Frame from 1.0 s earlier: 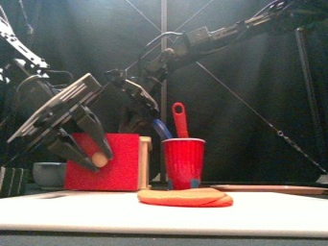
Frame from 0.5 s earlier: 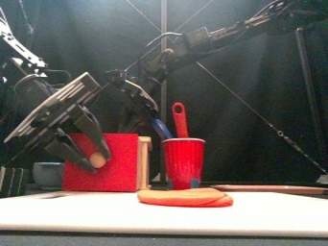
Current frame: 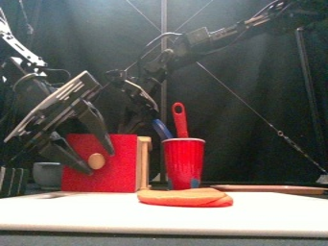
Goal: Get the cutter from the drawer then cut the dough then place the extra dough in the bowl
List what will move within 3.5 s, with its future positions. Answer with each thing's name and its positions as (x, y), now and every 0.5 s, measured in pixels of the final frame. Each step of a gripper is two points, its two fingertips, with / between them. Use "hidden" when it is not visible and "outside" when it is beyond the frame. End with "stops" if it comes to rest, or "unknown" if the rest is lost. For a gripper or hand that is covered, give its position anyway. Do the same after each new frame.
left gripper: (112, 155)/(91, 174) (108, 124)/(91, 145) (92, 108)/(81, 130) (76, 92)/(71, 116) (66, 84)/(65, 108) (66, 85)/(65, 109) (66, 87)/(65, 110) (67, 88)/(65, 111)
right gripper: (119, 136)/(126, 137) (114, 119)/(118, 121) (112, 126)/(116, 127) (110, 132)/(115, 134) (110, 139)/(115, 140) (112, 145)/(118, 146) (114, 142)/(121, 143) (117, 104)/(122, 106)

